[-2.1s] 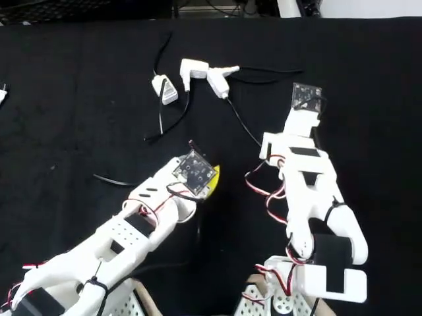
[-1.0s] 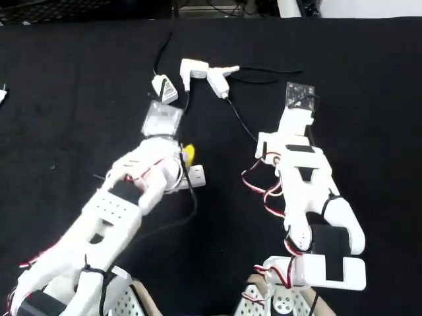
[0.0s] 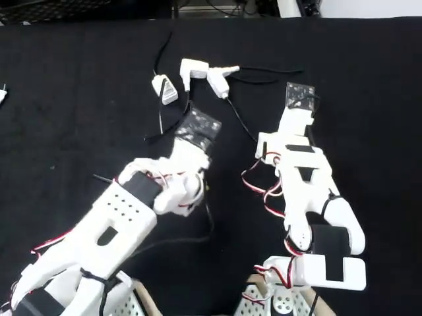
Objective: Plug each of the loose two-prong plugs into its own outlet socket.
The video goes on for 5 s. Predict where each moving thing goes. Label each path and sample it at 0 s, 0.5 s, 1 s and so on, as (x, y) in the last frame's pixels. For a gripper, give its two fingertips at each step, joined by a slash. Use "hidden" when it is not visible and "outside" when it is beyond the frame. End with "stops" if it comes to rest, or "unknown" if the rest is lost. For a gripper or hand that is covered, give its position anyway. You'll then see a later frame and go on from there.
white outlet socket with black cord: hidden hidden hidden (188, 178) (188, 178) (191, 182) (194, 187) (197, 192) (197, 192) (197, 192) hidden
left gripper: (201, 186)/(191, 181) (206, 194)/(196, 186) (204, 182)/(195, 174) (194, 169)/(185, 161) (112, 136)/(100, 134) (89, 147)/(77, 147) (81, 168)/(70, 169) (79, 187)/(67, 187) (97, 190)/(84, 189) (126, 192)/(114, 188) (157, 215)/(150, 205)
right gripper: (285, 147)/(295, 148) (285, 147)/(295, 148) (285, 148)/(295, 149) (285, 149)/(295, 149) (249, 151)/(259, 149) (224, 162)/(234, 159) (203, 175)/(213, 171) (190, 182)/(200, 178) (212, 167)/(223, 165) (231, 165)/(241, 163) (232, 164)/(242, 163)

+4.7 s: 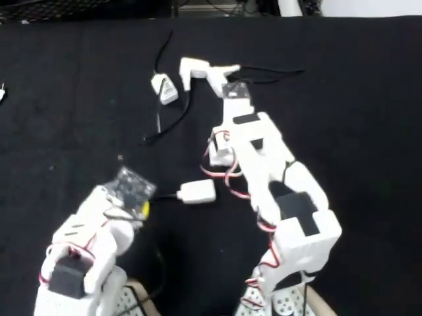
left gripper: (148, 203)/(138, 196) (163, 223)/(158, 211) (168, 209)/(166, 198) (179, 193)/(178, 182) (195, 182)/(194, 172) (204, 178)/(201, 167) (206, 177)/(202, 166) (219, 183)/(212, 173) (228, 183)/(220, 174) (231, 181)/(224, 173) (228, 191)/(221, 182)
right gripper: (231, 165)/(241, 163) (232, 164)/(243, 163) (233, 164)/(243, 163) (235, 164)/(246, 163) (263, 164)/(274, 165) (309, 169)/(318, 174) (321, 177)/(329, 184) stops

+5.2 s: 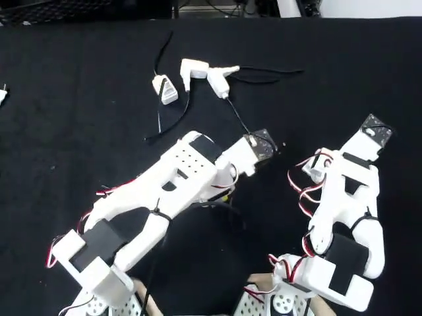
left gripper: (225, 198)/(218, 189) (231, 144)/(222, 138) (202, 81)/(194, 84) (204, 58)/(196, 64) (223, 63)/(215, 69) (239, 70)/(231, 76) (255, 77)/(246, 82) (256, 72)/(247, 78) (247, 59)/(238, 65) (238, 45)/(229, 53) (237, 48)/(228, 56)
right gripper: (320, 179)/(328, 186) (318, 176)/(328, 182) (285, 169)/(295, 168) (264, 156)/(273, 152) (258, 145)/(268, 141) (258, 138)/(268, 135) (258, 131)/(268, 129) (257, 121)/(266, 119) (256, 108)/(264, 106) (255, 95)/(262, 93) (268, 89)/(275, 85)

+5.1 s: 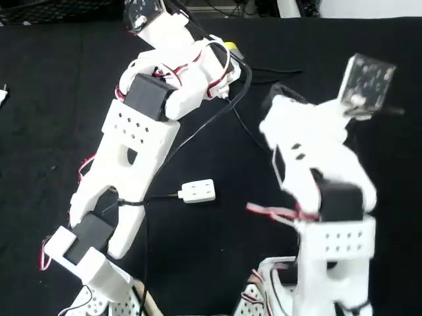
left gripper: (237, 49)/(228, 57) (232, 51)/(223, 59) (216, 38)/(207, 46) (227, 48)/(218, 56) (223, 45)/(214, 53) (227, 45)/(217, 53) (231, 45)/(221, 53) (226, 40)/(217, 49) (240, 59)/(231, 68) (241, 65)/(232, 74) (227, 45)/(218, 54)
right gripper: (270, 88)/(278, 84) (256, 97)/(264, 92) (204, 117)/(213, 116) (210, 89)/(219, 85) (219, 71)/(228, 68) (218, 74)/(227, 72) (216, 78)/(226, 75) (216, 84)/(225, 81) (227, 74)/(237, 72) (236, 66)/(246, 63) (238, 74)/(248, 73)

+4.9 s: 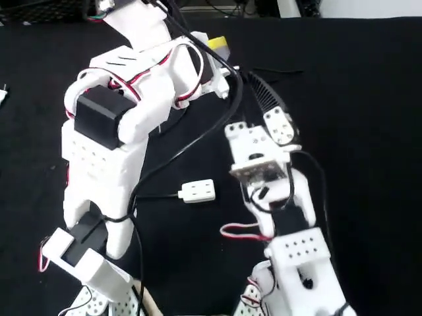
left gripper: (226, 43)/(218, 53) (229, 52)/(220, 61) (232, 61)/(223, 70) (231, 58)/(223, 67) (230, 52)/(221, 62) (232, 52)/(223, 62) (236, 57)/(228, 67) (233, 63)/(224, 73) (235, 61)/(226, 70) (212, 66)/(203, 74) (199, 84)/(188, 90)
right gripper: (239, 73)/(250, 72) (233, 79)/(243, 77) (226, 86)/(236, 83) (225, 82)/(234, 79) (225, 76)/(235, 73) (226, 74)/(236, 71) (228, 74)/(237, 71) (224, 74)/(233, 72) (226, 73)/(235, 70) (266, 56)/(274, 55) (282, 52)/(289, 52)

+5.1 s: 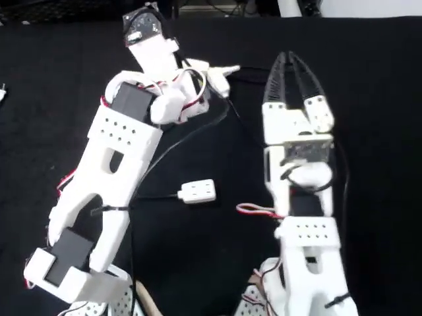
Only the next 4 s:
left gripper: (197, 87)/(187, 92) (200, 101)/(189, 104) (190, 145)/(180, 143) (187, 166)/(177, 161) (189, 176)/(180, 171) (194, 183)/(184, 178) (217, 176)/(206, 172) (228, 177)/(218, 171) (224, 188)/(216, 180)
right gripper: (283, 52)/(291, 52) (297, 108)/(306, 108) (300, 159)/(309, 160) (289, 175)/(298, 176) (280, 171)/(290, 171) (280, 172)/(289, 172) (280, 172)/(289, 172) (281, 171)/(291, 171) (285, 170)/(294, 171)

